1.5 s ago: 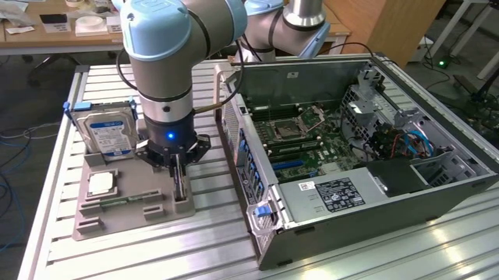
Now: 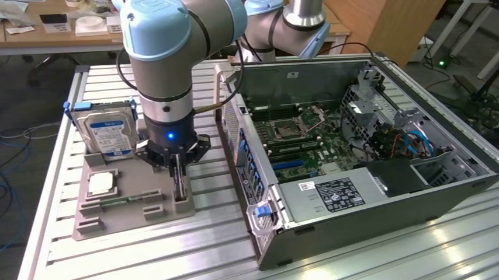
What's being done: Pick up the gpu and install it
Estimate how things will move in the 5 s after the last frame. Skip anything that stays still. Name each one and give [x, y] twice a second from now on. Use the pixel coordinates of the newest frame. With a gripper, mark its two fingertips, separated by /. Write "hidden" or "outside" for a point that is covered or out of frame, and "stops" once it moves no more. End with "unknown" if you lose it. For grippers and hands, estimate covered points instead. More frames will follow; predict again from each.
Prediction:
graphics card: [179, 175] [178, 171] [177, 167] [176, 163] [175, 158] [174, 151] [172, 144] [171, 136] [169, 126] [168, 117] [166, 108]
gripper: [182, 172]/[173, 173] [182, 172]/[173, 173] [181, 167]/[172, 168] [181, 161]/[171, 162] [180, 155]/[170, 156] [179, 149]/[169, 150] [178, 142]/[167, 143] [177, 133]/[166, 134] [176, 124]/[164, 125] [175, 116]/[163, 117] [174, 108]/[162, 108]

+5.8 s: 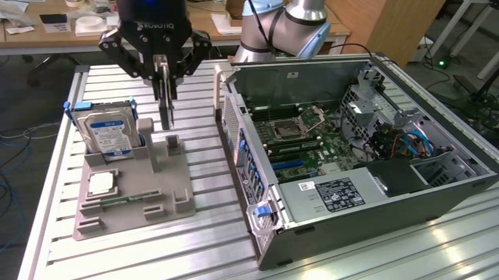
graphics card: [165, 95] [164, 88] [163, 84] [164, 84] [172, 83] [181, 82] [192, 81] [203, 80] [213, 79] [223, 78] [231, 77]
gripper: [172, 96]/[159, 96] [171, 88]/[158, 88] [171, 86]/[158, 86] [172, 86]/[158, 86] [177, 85]/[164, 86] [186, 84]/[173, 85] [197, 84]/[184, 84] [208, 83]/[196, 83] [216, 82]/[204, 82] [224, 81]/[212, 82] [232, 81]/[220, 81]

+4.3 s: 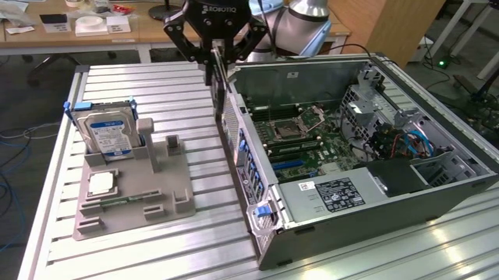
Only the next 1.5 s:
graphics card: [220, 79] [228, 78] [237, 77] [245, 76]
gripper: [221, 82]/[209, 82] [229, 81]/[217, 81] [236, 81]/[225, 81] [244, 80]/[232, 80]

